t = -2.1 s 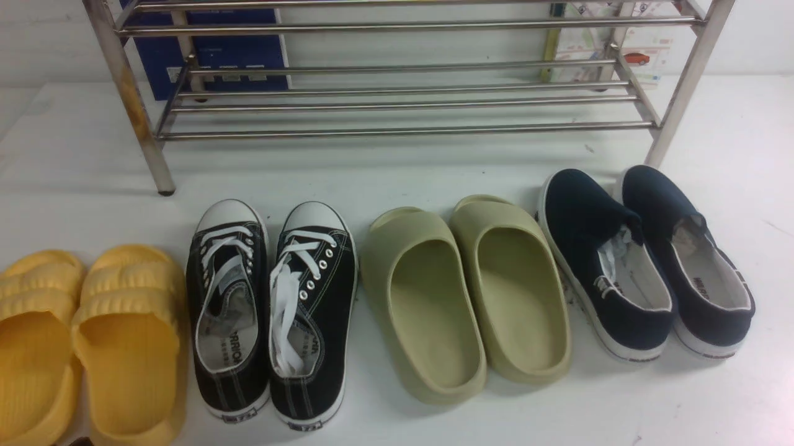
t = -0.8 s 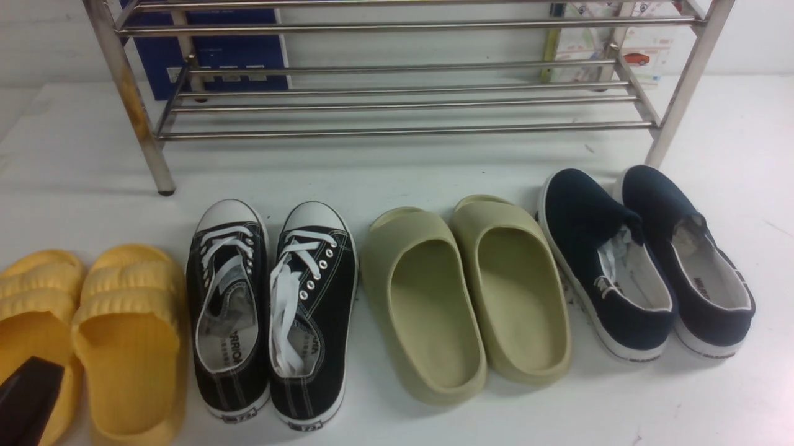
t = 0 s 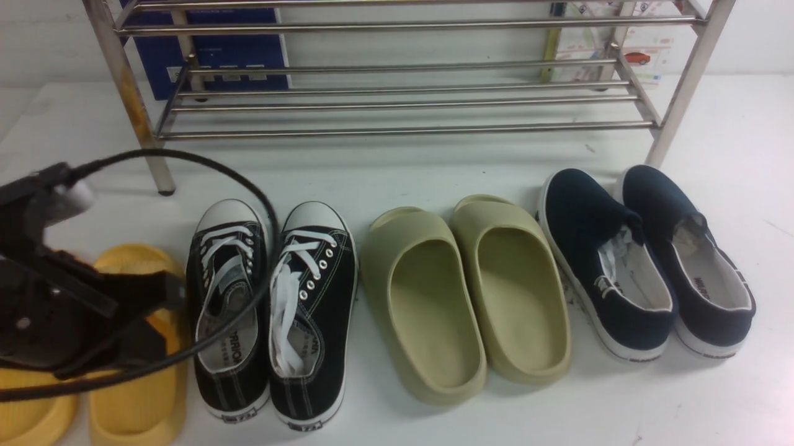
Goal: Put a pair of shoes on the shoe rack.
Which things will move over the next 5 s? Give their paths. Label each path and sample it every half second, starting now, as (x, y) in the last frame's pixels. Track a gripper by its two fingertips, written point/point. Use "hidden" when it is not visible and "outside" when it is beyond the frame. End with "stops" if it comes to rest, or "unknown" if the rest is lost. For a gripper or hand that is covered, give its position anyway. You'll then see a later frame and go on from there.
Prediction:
black lace-up sneaker: (230, 310) (230, 310) (230, 310) (233, 298) (256, 239) (307, 149) (289, 106) (300, 100) (302, 98) stops
robot's left gripper: (158, 353)/(158, 353) (180, 358)/(202, 354) (197, 357)/(223, 351) (184, 341)/(185, 341) (200, 260)/(201, 260) (261, 164)/(261, 164) (265, 131)/(265, 131) (271, 116)/(271, 116) (275, 109)/(277, 108) (251, 93)/(276, 82) (300, 174)/(300, 174)

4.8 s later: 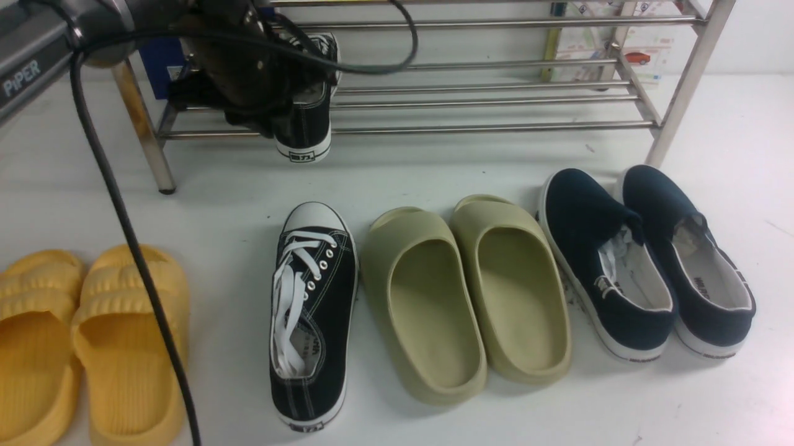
black lace-up sneaker: (311, 316) (311, 316) (311, 316) (311, 316) (311, 316) (311, 316) (311, 316) (313, 309) (320, 275) (327, 241) (385, 181)
robot's left gripper: (271, 128)/(285, 126) (319, 145)/(319, 145) (314, 128)/(314, 128) (272, 156)/(272, 156) (288, 139)/(288, 139) (270, 166)/(270, 166) (275, 334)/(275, 334) (256, 347)/(291, 342) (278, 356)/(286, 354) (277, 298)/(279, 297) (358, 201)/(360, 201)

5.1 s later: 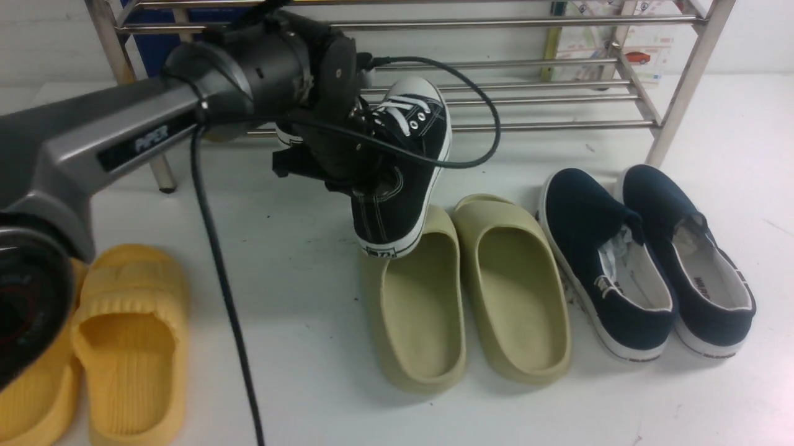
black lace-up sneaker: (399, 167) (414, 134) (402, 105) (392, 93) (390, 101) (390, 103) (390, 103) (388, 100) (381, 85) stops
robot's left gripper: (368, 190)/(370, 189) (384, 151)/(386, 151) (374, 121)/(375, 121) (366, 103)/(368, 102) (352, 101)/(367, 97) (366, 103)/(392, 99) (393, 178)/(393, 178) (388, 185)/(388, 185) (395, 141)/(395, 141) (382, 136)/(382, 136) (389, 166)/(389, 166)

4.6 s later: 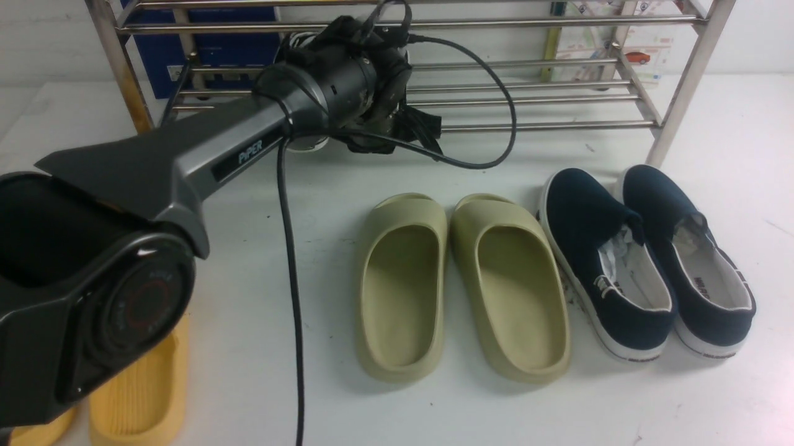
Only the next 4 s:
robot's left gripper: (378, 143)/(378, 143) (379, 165)/(379, 165) (265, 253)/(265, 253) (241, 316)/(241, 316) (204, 311)/(204, 311) (18, 396)/(19, 396) outside stops

